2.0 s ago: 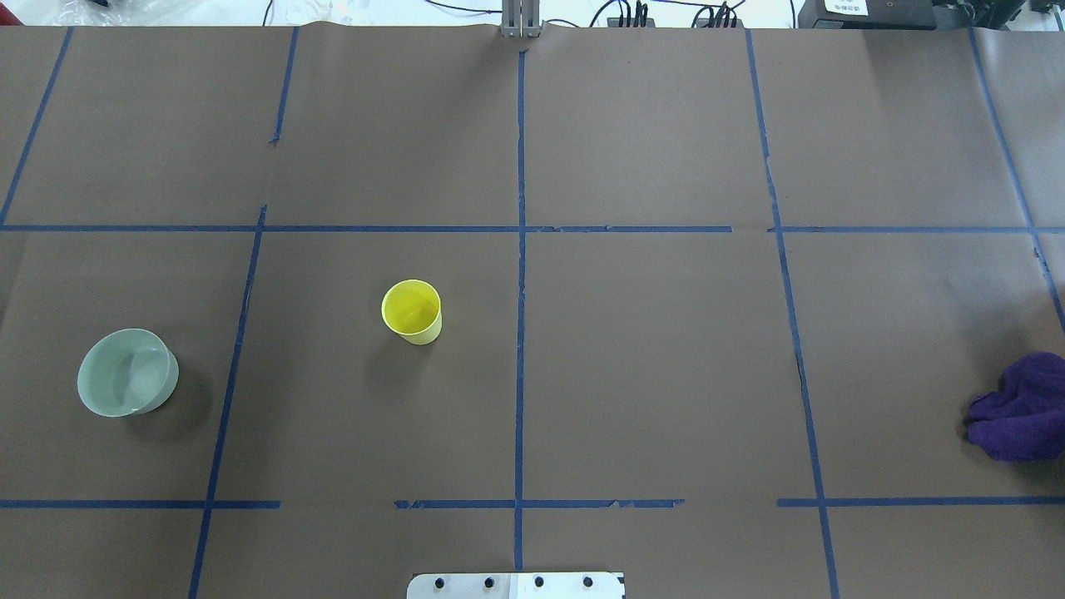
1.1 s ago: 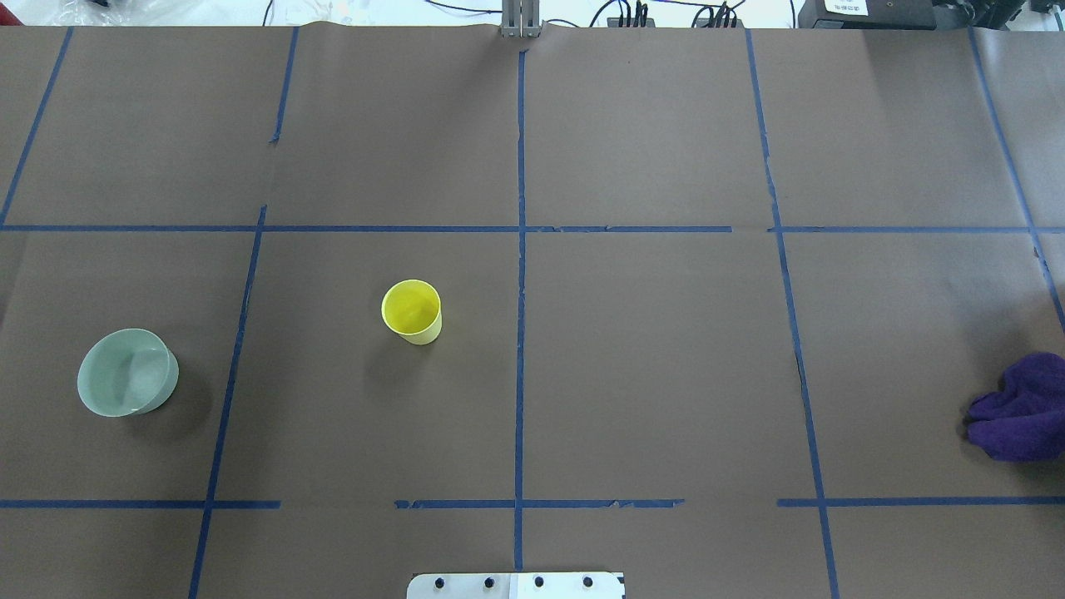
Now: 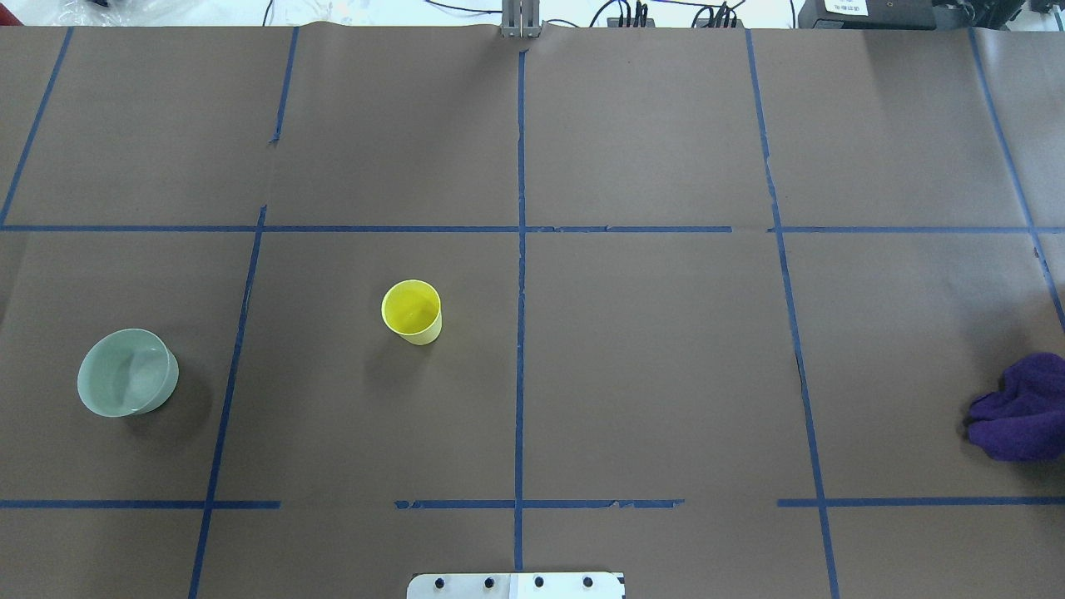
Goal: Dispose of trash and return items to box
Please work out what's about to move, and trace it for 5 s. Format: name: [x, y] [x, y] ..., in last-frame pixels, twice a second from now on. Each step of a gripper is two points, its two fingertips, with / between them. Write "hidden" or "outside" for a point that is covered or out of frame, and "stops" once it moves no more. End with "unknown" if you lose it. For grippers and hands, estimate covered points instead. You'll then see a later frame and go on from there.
yellow cup: [413, 311] [413, 311] [413, 311] [413, 311] [413, 311] [413, 311] [408, 315] [410, 315] [351, 226] [172, 187] hidden
robot's left gripper: outside [107, 265]/[163, 267] [253, 315]/[314, 308] [326, 322]/[390, 316] [337, 322]/[402, 317] [347, 320]/[409, 317] [361, 322]/[408, 319] [389, 330]/[392, 330] [348, 245]/[351, 244] [161, 186]/[165, 186] outside

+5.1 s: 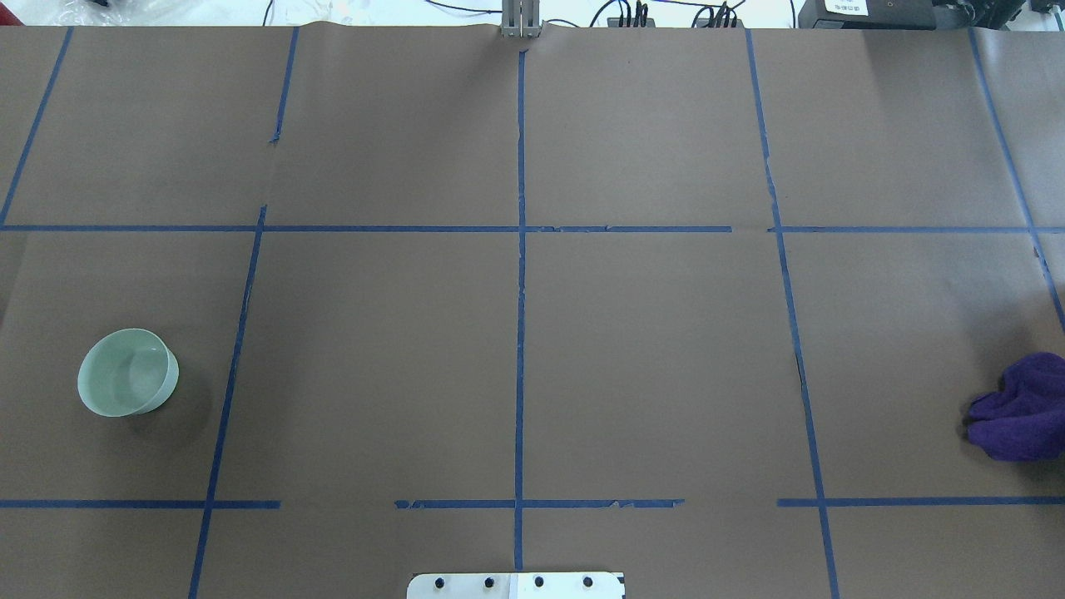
purple cloth: [1023, 409] [1023, 409] [1023, 409] [1023, 409] [1023, 409] [1023, 409] [1023, 409] [1023, 409] [1024, 409] [1028, 399] [1058, 349]
robot's right gripper: outside outside outside outside outside outside outside [1047, 390]/outside [1046, 399]/outside outside outside

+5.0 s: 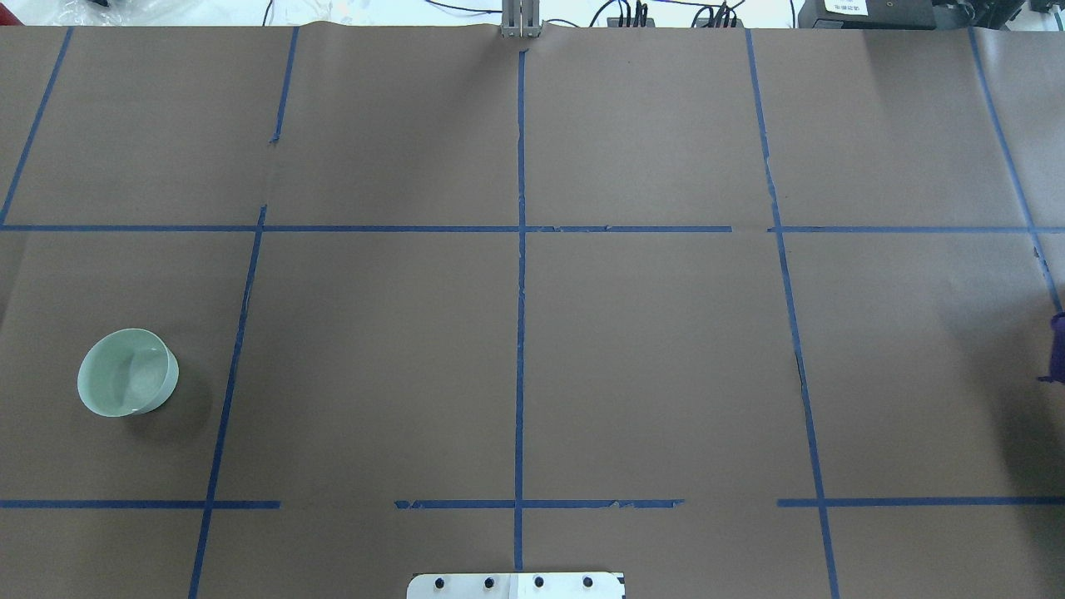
pale green bowl: [128, 373] [128, 373] [128, 373] [128, 373] [128, 373] [128, 373] [127, 374] [122, 379] [85, 363] hidden hidden
robot's left gripper: outside outside outside/[55, 241] [27, 296]/[89, 302] [44, 360]/[99, 369] [68, 380]/[119, 389] [94, 386]/[107, 388] [101, 383]/[103, 383] [4, 327]/[6, 327] outside outside

